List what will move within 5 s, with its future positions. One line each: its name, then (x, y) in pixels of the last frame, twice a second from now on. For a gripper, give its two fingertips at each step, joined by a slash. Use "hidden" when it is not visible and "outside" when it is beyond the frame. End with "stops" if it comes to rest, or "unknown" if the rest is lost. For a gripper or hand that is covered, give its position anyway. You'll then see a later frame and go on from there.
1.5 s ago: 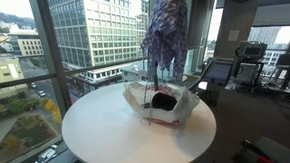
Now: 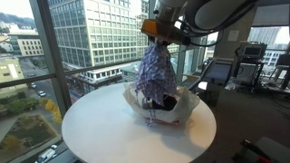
purple patterned garment: (156, 76) (156, 85) (154, 95) (154, 101) (156, 103) (157, 104) (156, 104) (155, 105) (154, 105) (154, 106) (152, 105)
white and red plastic bag: (161, 104) (161, 104) (161, 105) (160, 105) (161, 105) (161, 105) (160, 105) (160, 106) (159, 107) (158, 107) (156, 107)
gripper: (158, 48)/(155, 47) (156, 61)/(154, 61) (156, 75)/(154, 75) (159, 87)/(157, 87) (165, 95)/(163, 95) (169, 100)/(166, 100) (165, 100)/(154, 101) (156, 92)/(141, 95) (142, 91)/(126, 92) (139, 100)/(125, 100) (131, 101)/(119, 102)

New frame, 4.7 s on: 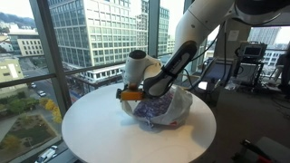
purple patterned garment: (153, 106) (151, 105) (150, 104) (152, 103) (157, 101) (160, 100) (164, 99) (167, 99) (168, 102) stops
white and red plastic bag: (157, 107) (155, 107) (153, 106) (155, 106) (161, 100) (165, 98) (167, 96) (169, 96) (168, 100) stops
gripper: (135, 101)/(121, 101) (126, 103)/(118, 103) (114, 105)/(114, 105) (113, 102)/(113, 102) (117, 89)/(117, 89) (128, 71)/(127, 71) (142, 60)/(142, 60) (142, 61)/(142, 61) (145, 72)/(139, 71) (156, 77)/(139, 77) (165, 78)/(146, 78)

